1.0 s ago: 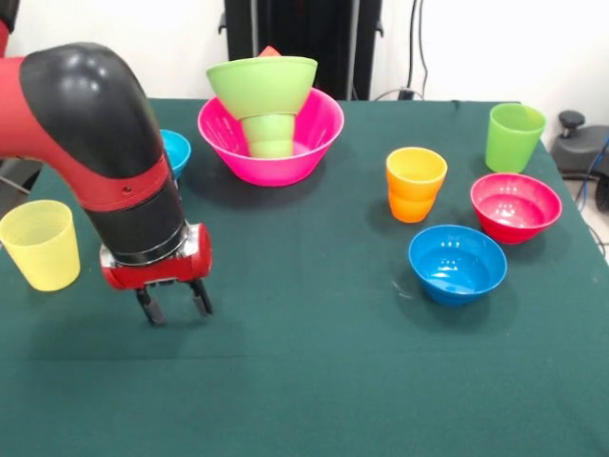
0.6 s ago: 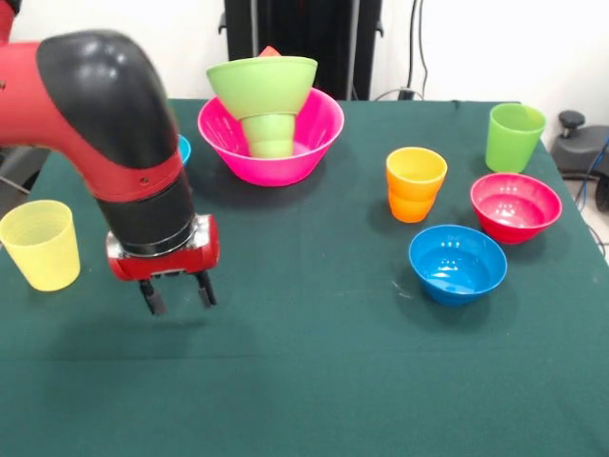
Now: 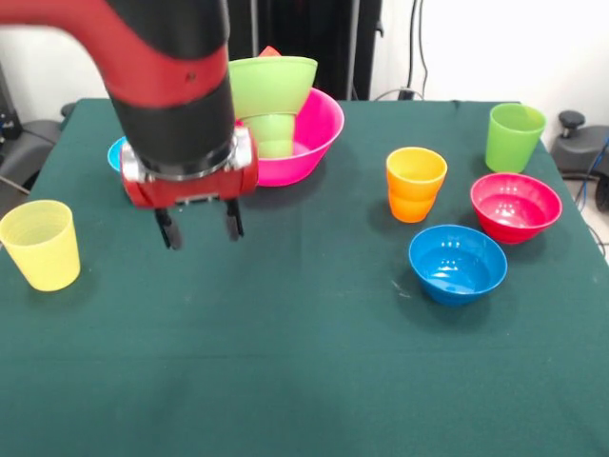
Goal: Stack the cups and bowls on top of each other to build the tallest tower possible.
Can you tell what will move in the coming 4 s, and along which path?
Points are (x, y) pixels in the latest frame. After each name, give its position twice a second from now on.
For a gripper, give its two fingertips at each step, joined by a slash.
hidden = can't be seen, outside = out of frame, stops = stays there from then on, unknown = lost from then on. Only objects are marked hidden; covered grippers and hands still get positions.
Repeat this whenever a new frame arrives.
robot gripper: (174, 248)/(236, 239) (158, 212)/(226, 203) (181, 178)/(248, 172) (186, 131)/(254, 129) (163, 62)/(232, 64) (126, 12)/(200, 17) (127, 74)/(203, 76) (169, 152)/(241, 150) (213, 162)/(286, 158)

